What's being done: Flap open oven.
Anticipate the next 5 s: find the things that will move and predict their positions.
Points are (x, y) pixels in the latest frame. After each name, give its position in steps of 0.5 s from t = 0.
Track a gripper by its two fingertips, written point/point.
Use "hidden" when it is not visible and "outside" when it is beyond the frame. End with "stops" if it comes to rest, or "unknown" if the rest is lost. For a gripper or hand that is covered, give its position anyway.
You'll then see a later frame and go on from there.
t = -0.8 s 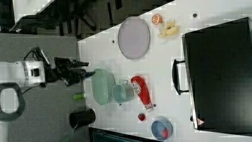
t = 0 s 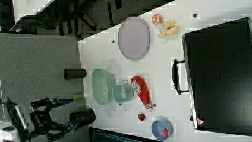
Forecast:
oven door with black handle and blue lining: (186, 76) (186, 76) (186, 76) (186, 76) (186, 76) (186, 76) (186, 76) (185, 76) (183, 76) (181, 76) (178, 75)
black two-finger gripper: (84, 118)/(73, 100) (96, 111)/(92, 99) (108, 104)/(110, 98) (132, 95)/(136, 92) (159, 86)/(164, 84) (172, 82)/(177, 81) (181, 80)/(186, 78) (180, 79)/(185, 77) (177, 77)/(181, 76) (172, 77)/(175, 76) (166, 78)/(168, 78)

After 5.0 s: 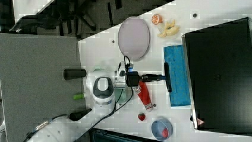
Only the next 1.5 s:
black two-finger gripper: (166, 78)/(168, 78) (168, 79)/(170, 79) (164, 80)/(166, 79) (142, 78)/(145, 76)

